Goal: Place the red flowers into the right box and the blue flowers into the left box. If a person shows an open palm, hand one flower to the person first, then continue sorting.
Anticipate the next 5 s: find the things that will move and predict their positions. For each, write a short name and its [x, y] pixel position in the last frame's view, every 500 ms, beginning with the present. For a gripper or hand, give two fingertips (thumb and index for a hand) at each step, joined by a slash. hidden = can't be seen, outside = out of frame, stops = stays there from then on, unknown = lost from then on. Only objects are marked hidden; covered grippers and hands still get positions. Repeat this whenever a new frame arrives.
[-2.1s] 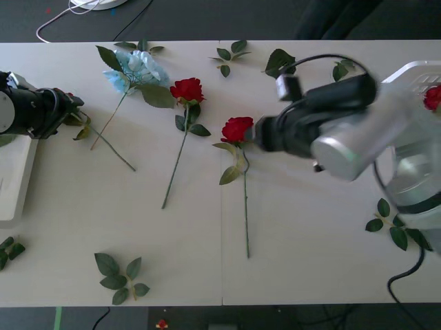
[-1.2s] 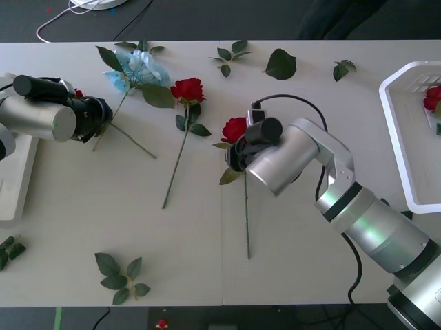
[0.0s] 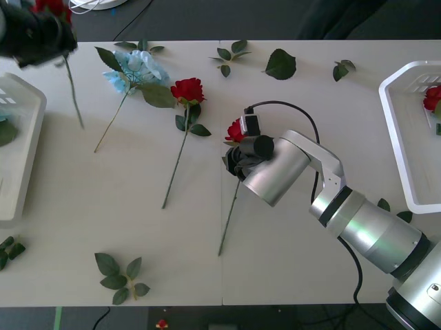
red rose with olive leaves: [63, 54] [85, 19] [121, 36] [136, 35] [160, 35] [189, 41] [197, 45] [198, 45] [202, 40] [209, 33] [309, 36]
red rose with olive leaves: [236, 177] [244, 162] [289, 146] [288, 161] [287, 170] stops
robot's left gripper: [68, 46]/[68, 47] [95, 1]/[95, 1] [130, 23]/[130, 23] [153, 22]/[153, 22] [156, 13]/[156, 13] [202, 26]/[202, 26] [205, 25]/[205, 26] [206, 25]/[205, 25] [207, 24]/[203, 26] [219, 17]/[194, 30] [219, 17]/[194, 30]
robot's right gripper: [242, 157]/[243, 157] [254, 138]/[254, 138] [285, 122]/[295, 120] [259, 121]/[296, 119] [251, 112]/[281, 89] [212, 119]/[234, 88] [188, 134]/[208, 106] [187, 125]/[188, 124] [187, 124]/[188, 123] [188, 118]/[188, 118] [293, 103]/[293, 103]

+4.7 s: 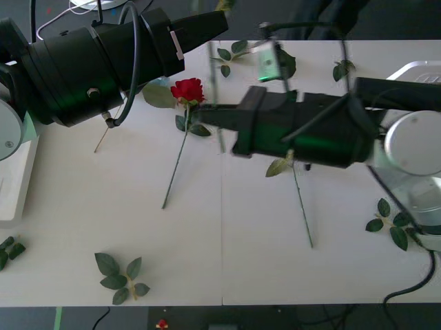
red rose with olive leaves: [212, 30] [375, 41] hidden hidden hidden hidden hidden hidden hidden hidden hidden
person's hand: outside [314, 47]/[278, 74] [341, 49]/[302, 77] [374, 48]/[360, 65] [375, 35]/[371, 46] [369, 13]/[366, 23] outside outside outside outside outside
robot's left gripper: [219, 17]/[194, 30] [219, 17]/[194, 30] [220, 17]/[194, 30] [220, 17]/[195, 30] [220, 17]/[195, 30] [220, 17]/[195, 30] [217, 21]/[193, 35] [117, 68]/[86, 72] [98, 89]/[62, 81] [127, 104]/[95, 92] [143, 123]/[113, 109]
robot's right gripper: [201, 109]/[201, 109] [360, 106]/[360, 106] [434, 47]/[434, 47] outside outside outside [329, 20]/[364, 15] [326, 114]/[359, 110] [296, 158]/[333, 152] [273, 158]/[309, 155] [276, 160]/[307, 158]

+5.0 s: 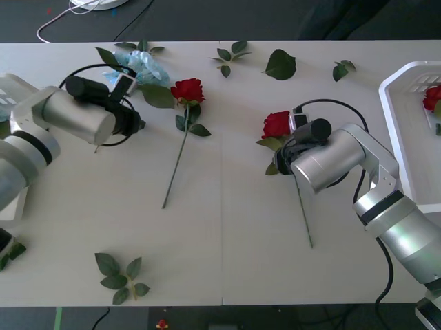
red rose with olive leaves: [287, 170] [290, 169] [298, 163] [340, 140] [420, 110] hidden hidden hidden hidden [429, 132] [429, 132]
light blue flower: [132, 91] [135, 92] [134, 82] [112, 40] hidden hidden hidden hidden hidden [2, 125] [2, 125]
robot's left gripper: [143, 123]/[113, 109] [136, 115]/[130, 111] [132, 108]/[132, 108] [81, 49]/[81, 49] outside outside outside outside outside outside outside
robot's right gripper: [276, 160]/[307, 158] [286, 158]/[288, 158] [286, 158]/[286, 158] [333, 124]/[333, 124] outside outside outside outside [402, 84]/outside [325, 95]/[355, 84] [296, 124]/[306, 91]

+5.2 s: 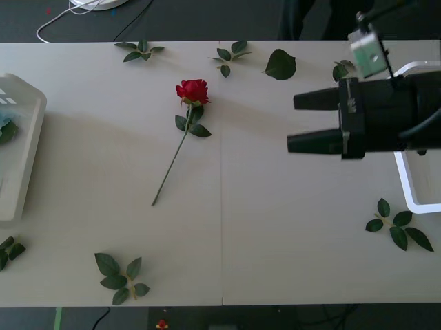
red rose with dark leaves: [183, 134] [183, 134] [183, 134] [183, 134] [183, 134] [180, 113] [173, 77] [167, 42] [190, 33] [219, 32] [249, 31]
robot's left gripper: outside [55, 84]/[22, 106] [156, 105]/[116, 104] [194, 130]/[159, 124] [204, 145]/[175, 138] [191, 139]/[190, 139] [184, 128]/[184, 128] [171, 33]/[171, 33] [189, 28]/[189, 28] outside outside
robot's right gripper: [287, 139]/[293, 103] [285, 147]/[289, 109] [284, 148]/[289, 110] [284, 148]/[288, 111] [284, 149]/[288, 111] [284, 149]/[288, 111] [284, 149]/[288, 111] [284, 149]/[288, 111] [284, 149]/[288, 111] [284, 149]/[288, 111] [285, 142]/[283, 118]

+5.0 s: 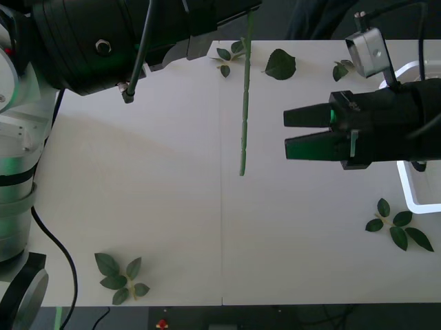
red rose with dark leaves: [249, 31] [245, 33] [244, 34] [244, 34] [243, 33] [242, 32] [285, 32] [387, 61] hidden hidden hidden
robot's left gripper: outside outside outside outside outside outside/[242, 11] outside/[240, 17] [233, 5]/[212, 29] [165, 75]/[138, 41] [165, 138]/[147, 101] [151, 143]/[138, 104]
robot's right gripper: [285, 142]/[283, 118] [276, 118]/[269, 121] [232, 115]/[230, 117] [208, 116]/[210, 117] [209, 116]/[209, 116] [208, 115]/[208, 115] [223, 112]/[223, 112] [375, 127]/[376, 127] outside outside outside

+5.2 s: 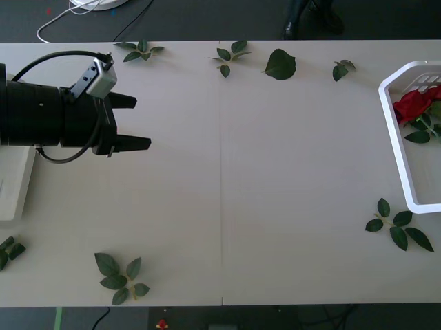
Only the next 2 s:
robot's left gripper: [148, 141]/[135, 105] [147, 139]/[134, 104] [149, 138]/[136, 102] [157, 139]/[141, 106] [164, 139]/[143, 107]
robot's right gripper: outside [439, 152]/outside [366, 128]/[389, 108] [317, 152]/[320, 115] [307, 163]/[305, 122]

